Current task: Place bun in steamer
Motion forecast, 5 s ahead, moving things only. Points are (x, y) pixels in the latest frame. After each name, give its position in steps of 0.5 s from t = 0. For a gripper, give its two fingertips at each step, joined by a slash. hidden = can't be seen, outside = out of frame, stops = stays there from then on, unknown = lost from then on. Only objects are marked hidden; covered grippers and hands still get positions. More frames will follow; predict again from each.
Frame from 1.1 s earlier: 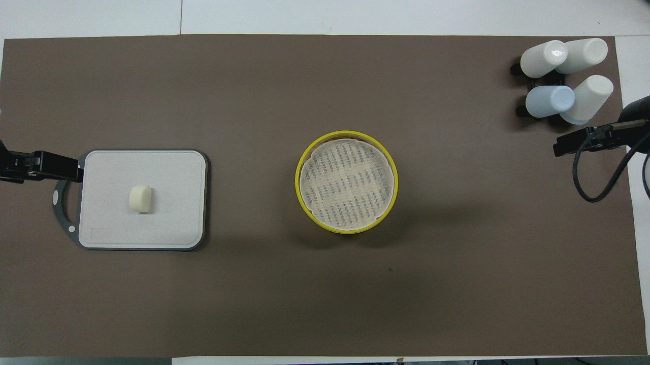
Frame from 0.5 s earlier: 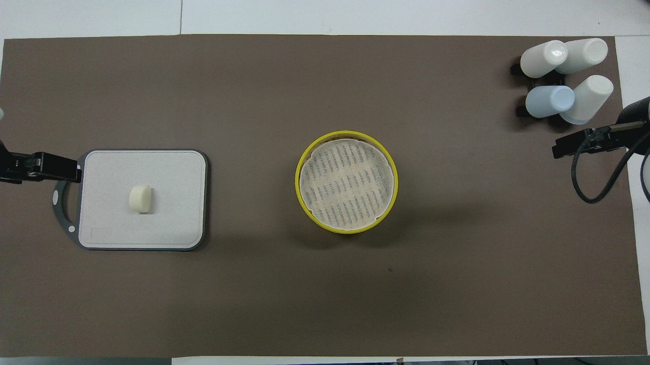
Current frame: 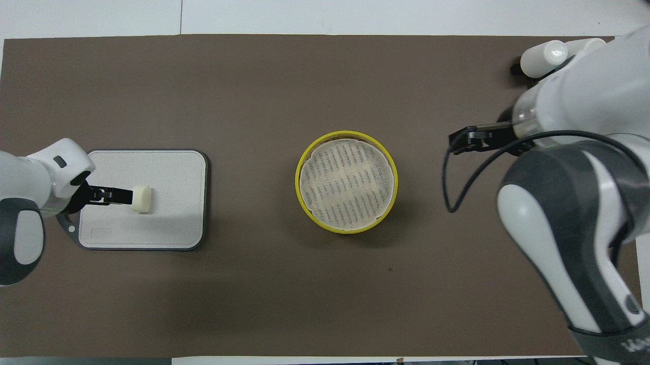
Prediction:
small white bun: (141, 199) (141, 199) (141, 197) (122, 184) (92, 169) (100, 163) (121, 158) hidden hidden hidden (344, 195)
yellow-rimmed woven steamer lid: (346, 181) (346, 181) (346, 181) (346, 181) (349, 181) (402, 153) (505, 102) (545, 89) (542, 96) (505, 110) (444, 138)
robot's left gripper: (128, 198)/(86, 197) (155, 204)/(120, 202) (144, 203)/(136, 202) (128, 189)/(119, 189) (85, 173)/(75, 174) (92, 172)/(81, 173) (208, 158)/(198, 160) (330, 185)/(320, 186) (351, 197)/(336, 200) (339, 181)/(302, 191) (194, 156)/(148, 168)
robot's right gripper: (501, 147)/(452, 149) (344, 176)/(300, 173) (319, 178)/(278, 175) (310, 187)/(273, 183) (300, 188)/(291, 187) (341, 148)/(336, 148) (478, 86)/(473, 86) (497, 92)/(492, 92) (493, 99)/(488, 100) (489, 100)/(484, 101) (385, 130)/(380, 130)

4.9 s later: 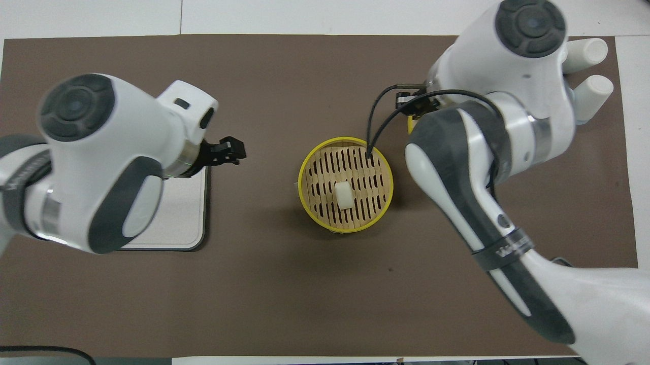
yellow-rimmed woven steamer lid: (465, 124) (383, 177) (363, 182) (347, 184) stops
robot's left gripper: (234, 158)/(190, 171) (118, 170)/(69, 177) (107, 194)/(55, 200) (102, 192)/(49, 197) (100, 185)/(47, 189) (98, 183)/(44, 187) (91, 183)/(37, 187) stops
robot's right gripper: (419, 116)/(414, 116) (335, 164)/(331, 163) (318, 167)/(314, 165) (298, 174)/(294, 173) (300, 172)/(296, 171) (302, 168)/(298, 167) (316, 156)/(292, 150) (485, 101)/(434, 109) (591, 106)/(539, 114) (607, 124)/(559, 125) (608, 134)/(559, 136)

